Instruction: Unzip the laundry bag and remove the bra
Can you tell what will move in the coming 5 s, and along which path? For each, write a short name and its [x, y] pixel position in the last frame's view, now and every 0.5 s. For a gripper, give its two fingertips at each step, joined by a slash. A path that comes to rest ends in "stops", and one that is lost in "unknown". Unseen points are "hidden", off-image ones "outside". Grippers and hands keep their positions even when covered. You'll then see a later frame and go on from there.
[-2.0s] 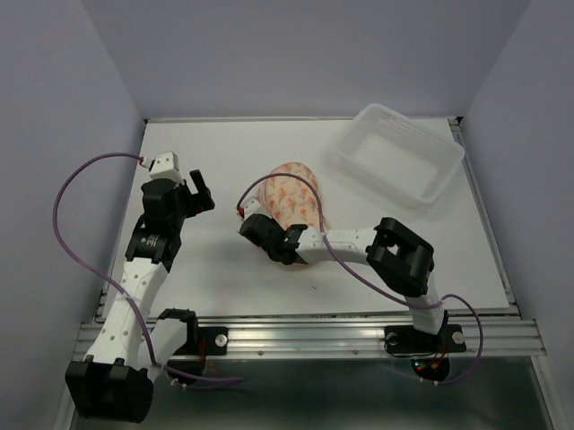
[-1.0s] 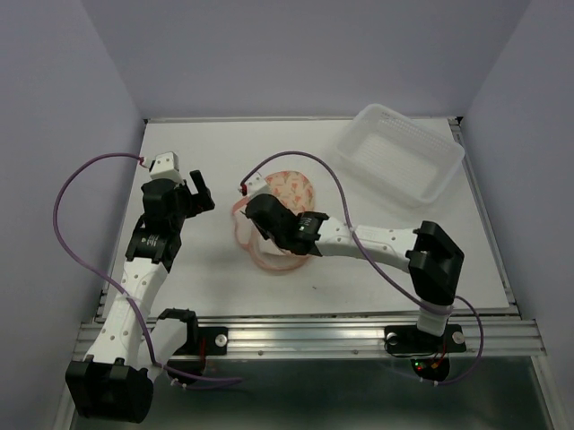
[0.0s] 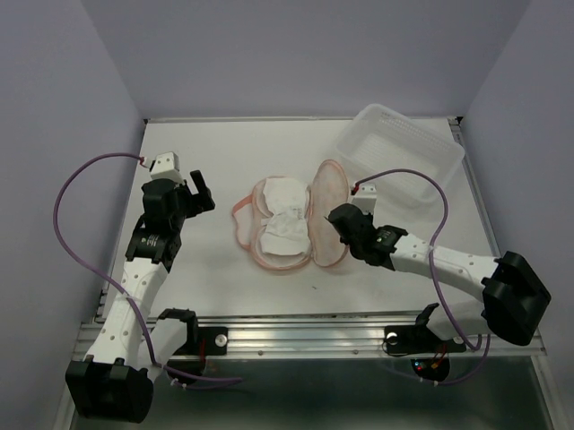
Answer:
pink patterned laundry bag: [298, 219] [300, 223] [309, 224] stops
white bra: [284, 218] [284, 218] [284, 218] [284, 218] [284, 218] [285, 217] [288, 215] [294, 190] [356, 128] [373, 137] [386, 159]
robot's right gripper: [350, 225]/[350, 225] [324, 216]/[355, 214] [310, 191]/[342, 187] [296, 197]/[322, 196] [286, 209]/[308, 209] [290, 215]/[300, 215] [293, 213]/[293, 213] [294, 174]/[294, 174] [369, 106]/[369, 106] [393, 118]/[393, 118] [396, 152]/[396, 152]

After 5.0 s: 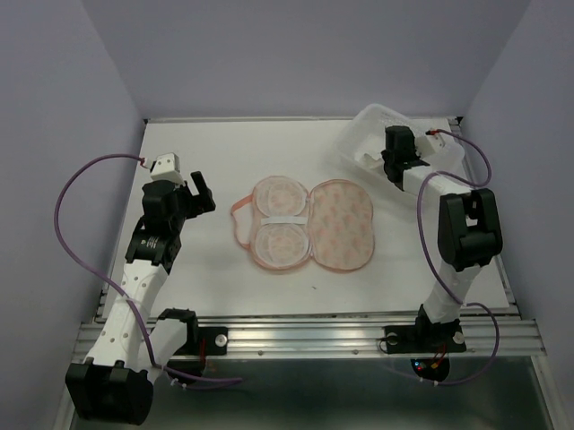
white bra: [386, 159] [387, 159] [385, 159] [387, 165] [391, 167] [395, 166] [397, 164] [399, 158] stops
robot's right gripper: [396, 152]/[396, 152] [401, 148]/[401, 148] [389, 154]/[391, 163] [381, 142]/[396, 163] [380, 142]/[405, 155] [344, 181]/[368, 184] [356, 193]/[379, 199] [360, 176]/[382, 182] [367, 211]/[378, 216] [371, 220]/[371, 220] [352, 158]/[352, 158]

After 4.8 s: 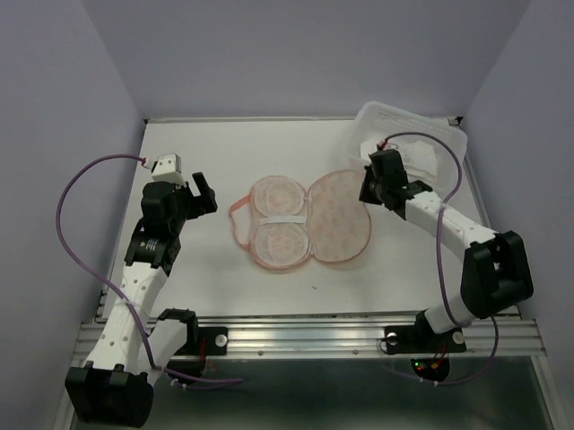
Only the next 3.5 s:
pink patterned laundry bag: [309, 220] [318, 206] stops
robot's left gripper: [182, 197]/[212, 191] [182, 197]/[212, 191] [182, 197]/[212, 191] [181, 197]/[212, 191] [165, 192]/[198, 186] [110, 200]/[151, 190] [103, 211]/[145, 198] [103, 211]/[145, 198]
robot's right gripper: [363, 193]/[363, 193] [322, 167]/[322, 167] [296, 196]/[301, 195] [294, 183]/[322, 178] [410, 153]/[446, 164] [449, 182]/[487, 192] [452, 185]/[492, 194] [452, 186]/[492, 193]

